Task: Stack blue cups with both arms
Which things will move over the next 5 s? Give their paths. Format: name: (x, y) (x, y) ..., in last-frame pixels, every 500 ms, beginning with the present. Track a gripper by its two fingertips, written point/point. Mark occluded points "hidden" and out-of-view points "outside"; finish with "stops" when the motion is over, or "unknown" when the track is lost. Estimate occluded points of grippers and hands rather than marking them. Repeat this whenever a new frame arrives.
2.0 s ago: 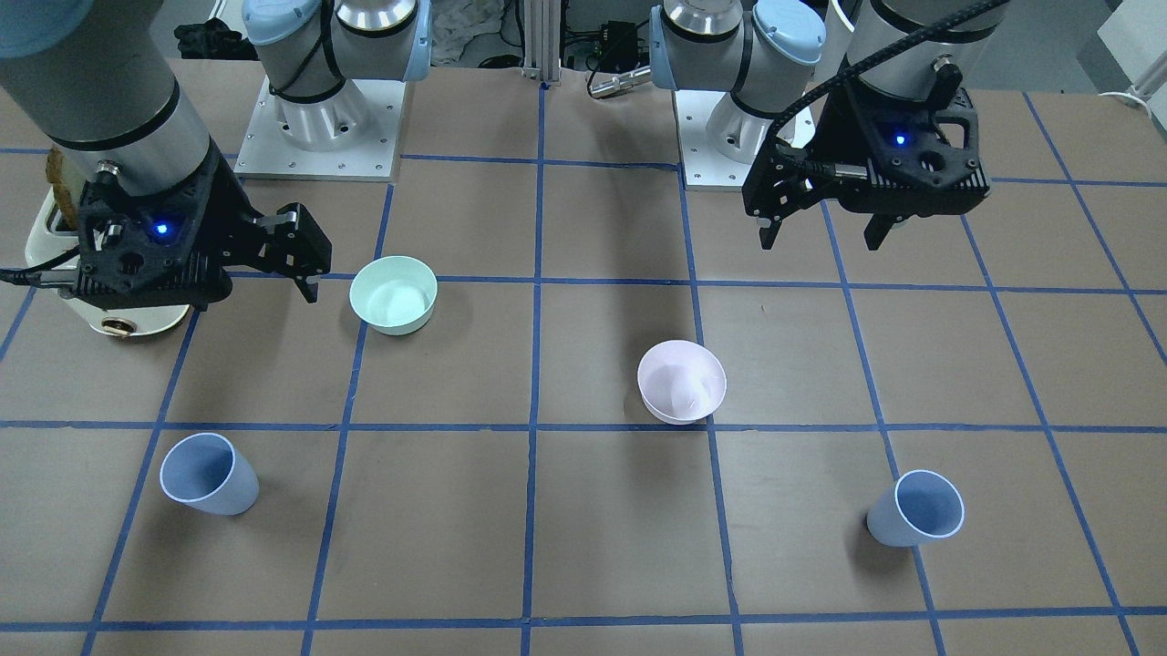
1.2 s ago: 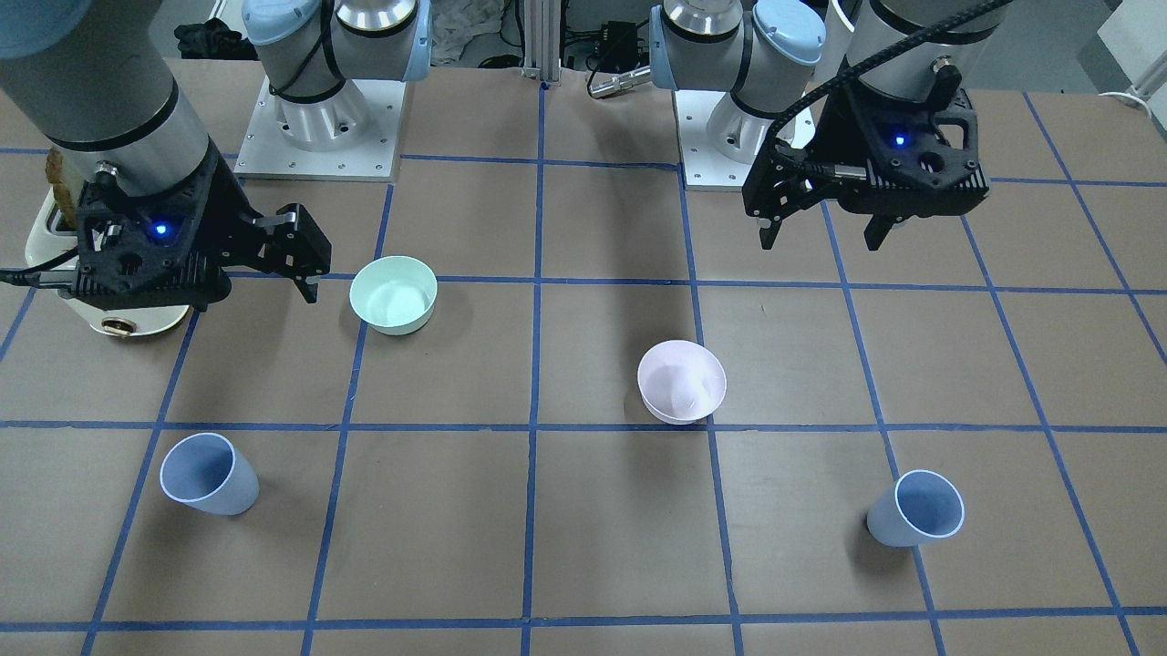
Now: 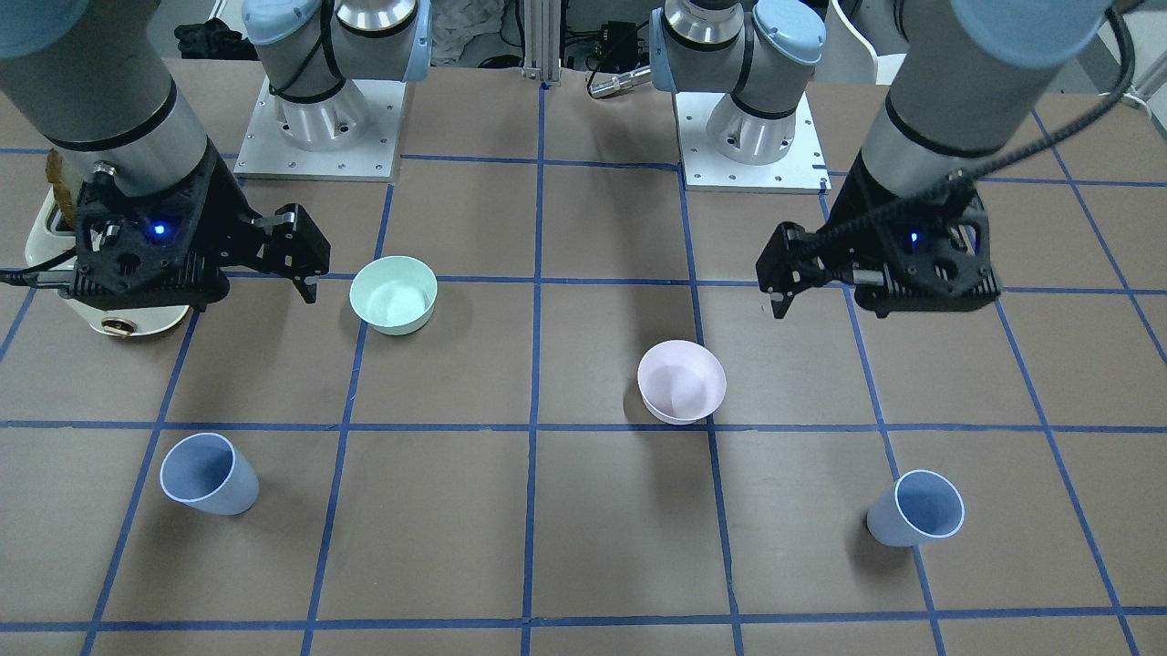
blue cup: (915, 508) (915, 508) (915, 508) (915, 508) (886, 504) (819, 494) (650, 460) (558, 378) (530, 354) (523, 347) (515, 340)
blue cup: (208, 474) (208, 474) (208, 474) (208, 474) (208, 474) (208, 474) (208, 474) (208, 474) (211, 466) (215, 456) (218, 446)
robot's left gripper: (870, 312)/(778, 312) (896, 428)/(817, 436) (926, 475)/(854, 487) (913, 493)/(867, 501) (887, 499)/(878, 500) (798, 486)/(795, 486) (613, 440)/(611, 440) (513, 361)/(510, 361) (497, 318)/(494, 318) (514, 314)/(492, 315) (540, 309)/(470, 311)
robot's right gripper: (310, 296)/(210, 303) (310, 296)/(210, 303) (310, 296)/(211, 303) (310, 296)/(210, 303) (293, 303)/(192, 312) (200, 354)/(103, 358) (155, 432)/(67, 434) (187, 458)/(107, 460) (216, 449)/(151, 451) (195, 458)/(186, 458) (182, 445)/(178, 445)

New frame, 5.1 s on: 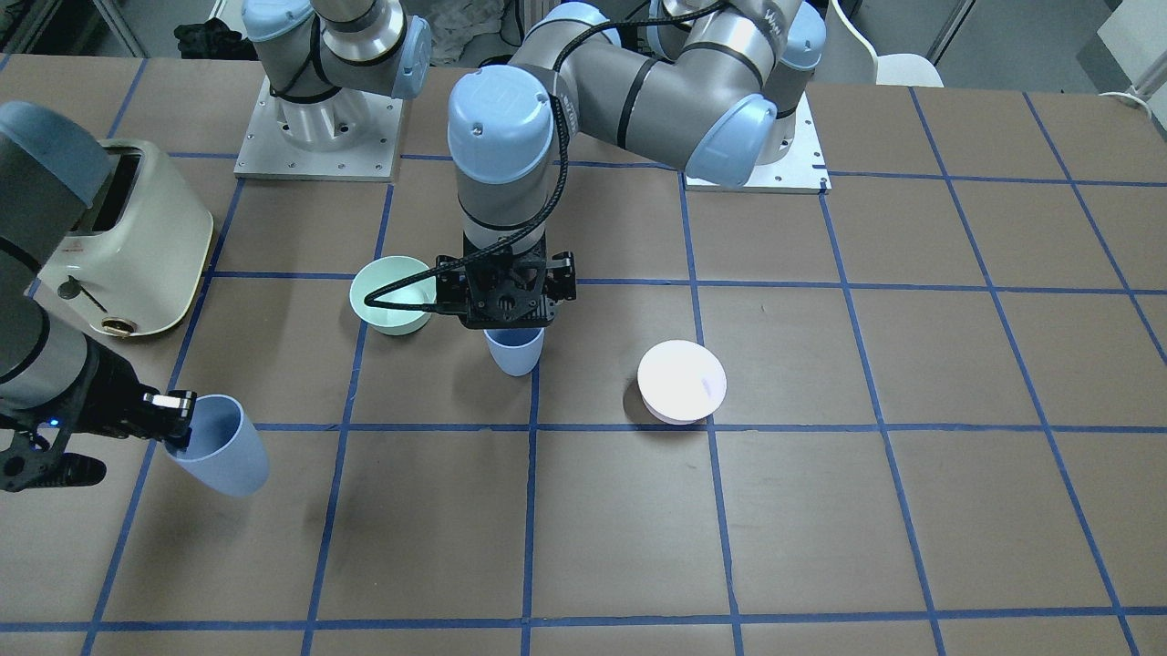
blue cup: (219, 445) (325, 391) (432, 338) (526, 291) (521, 299) (516, 307) stops
robot's left gripper: (543, 310)/(471, 312) (635, 287)/(551, 286) (745, 230)/(660, 230) (813, 237)/(728, 239) (833, 241)/(746, 240) (835, 238)/(748, 236) (835, 235)/(748, 234) (835, 236)/(748, 234) (835, 234)/(748, 233) (835, 233)/(748, 232) (828, 222)/(743, 220)
robot's right gripper: (186, 440)/(182, 440) (273, 381)/(268, 381) (438, 316)/(434, 316) (494, 276)/(490, 277) (489, 275)/(485, 276) (485, 284)/(480, 284) (473, 305)/(431, 305) (349, 288)/(257, 287) (265, 264)/(167, 262) (263, 258)/(165, 256) (275, 255)/(176, 254)

